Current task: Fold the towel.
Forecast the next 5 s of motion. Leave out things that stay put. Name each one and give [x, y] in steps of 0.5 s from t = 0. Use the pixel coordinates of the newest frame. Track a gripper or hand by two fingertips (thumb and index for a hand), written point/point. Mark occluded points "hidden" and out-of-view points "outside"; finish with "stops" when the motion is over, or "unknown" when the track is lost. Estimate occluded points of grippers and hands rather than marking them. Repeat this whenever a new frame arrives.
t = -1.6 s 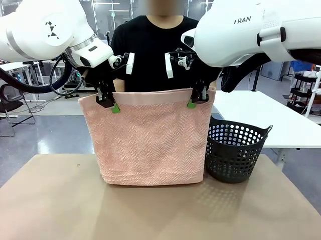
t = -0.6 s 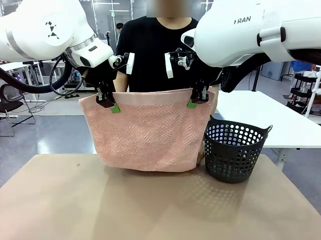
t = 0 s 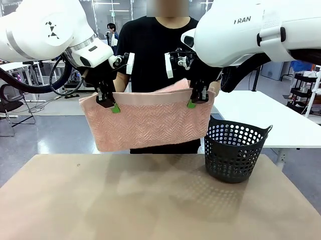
pink towel: [148, 119] [149, 120] [149, 120] [149, 121] [151, 119] [152, 117] [151, 116] [148, 118] [144, 119] [141, 154] [142, 170]
hand on the left: [111, 107]/[104, 112] [104, 101]/[101, 109] [97, 96]/[98, 106] [90, 90]/[94, 103] [90, 90]/[95, 101] [90, 90]/[96, 99] [89, 90]/[97, 99] [87, 91]/[96, 101] [85, 92]/[95, 104] [97, 141]/[92, 147] [111, 166]/[94, 169]
hand on the right: [205, 89]/[206, 97] [206, 89]/[206, 97] [208, 88]/[207, 97] [210, 88]/[207, 97] [211, 89]/[207, 97] [212, 90]/[208, 97] [210, 90]/[206, 97] [205, 90]/[201, 98] [199, 89]/[197, 98] [187, 140]/[189, 147] [181, 157]/[188, 162]
robot's left gripper: [118, 112]/[118, 111] [118, 112]/[118, 111] [118, 112]/[118, 111] [118, 112]/[118, 111] [118, 112]/[118, 111] [115, 114]/[118, 101] [112, 103]/[114, 90] [78, 72]/[72, 61] [25, 80]/[8, 74] [14, 76]/outside [17, 74]/outside
robot's right gripper: [190, 106]/[190, 107] [190, 106]/[190, 107] [190, 106]/[190, 107] [190, 106]/[190, 107] [189, 106]/[189, 107] [189, 99]/[191, 112] [199, 77]/[200, 90] [259, 17]/[252, 32] [311, 18]/[290, 29] [309, 63]/[288, 71] [301, 71]/[281, 79]

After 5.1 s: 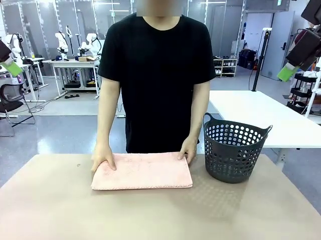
pink towel: [142, 172] [154, 169] [165, 167] [167, 166] [162, 181] [159, 201] [159, 208] stops
black perforated basket: [234, 149] [234, 149] [234, 149] [234, 149] [234, 149] [234, 149] [234, 149] [234, 149] [234, 149] [237, 108] [239, 96]
hand on the left: [114, 169]/[94, 172] [145, 161]/[133, 165] [175, 153]/[171, 159] [172, 149]/[174, 158] [133, 138]/[134, 144] [114, 136]/[114, 141] [113, 142]/[111, 147] [127, 152]/[123, 159] [135, 155]/[132, 161] [154, 153]/[149, 159] [185, 142]/[179, 148]
hand on the right: [180, 158]/[188, 164] [182, 157]/[188, 162] [185, 156]/[189, 161] [177, 153]/[187, 160] [173, 168]/[185, 175] [173, 187]/[186, 192] [180, 178]/[192, 184] [200, 140]/[204, 145] [221, 123]/[224, 122] [217, 96]/[221, 97] [223, 86]/[224, 90]

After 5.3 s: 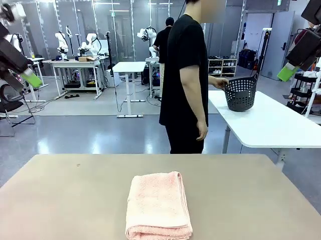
pink towel: [159, 208] [159, 208] [159, 208] [159, 208] [159, 208] [159, 208] [159, 208] [160, 207] [150, 207] [105, 208] [59, 211]
black perforated basket: [241, 94] [248, 95] [252, 95] stops
hand on the left: [206, 134]/[199, 140] [208, 132]/[202, 137] [212, 131]/[206, 136] [217, 132]/[211, 136] [217, 135]/[211, 140] [218, 138]/[211, 143] [216, 135]/[210, 140] [212, 124]/[206, 128] [212, 119]/[207, 123] [214, 124]/[208, 129] [214, 127]/[208, 131]
hand on the right: [228, 83]/[227, 89] [235, 84]/[233, 90] [239, 85]/[237, 91] outside outside outside outside outside outside outside outside
robot's left gripper: [40, 88]/[25, 91] [104, 150]/[87, 154] [125, 184]/[105, 191] [126, 185]/[106, 192] [132, 186]/[114, 194] [141, 198]/[124, 210] [144, 203]/[135, 212] [144, 203]/[139, 208] [139, 203]/[137, 205] [97, 208]/[95, 210] [34, 214]/[32, 216]

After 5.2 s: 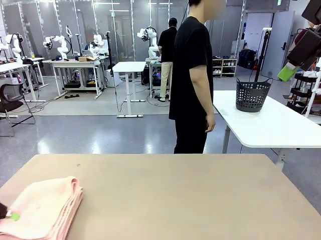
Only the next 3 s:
pink towel: [40, 212] [26, 211] [21, 211] stops
robot's left gripper: [16, 221]/[15, 223] outside outside outside [27, 148]/[12, 151] [102, 181]/[83, 175] [105, 185]/[86, 178]

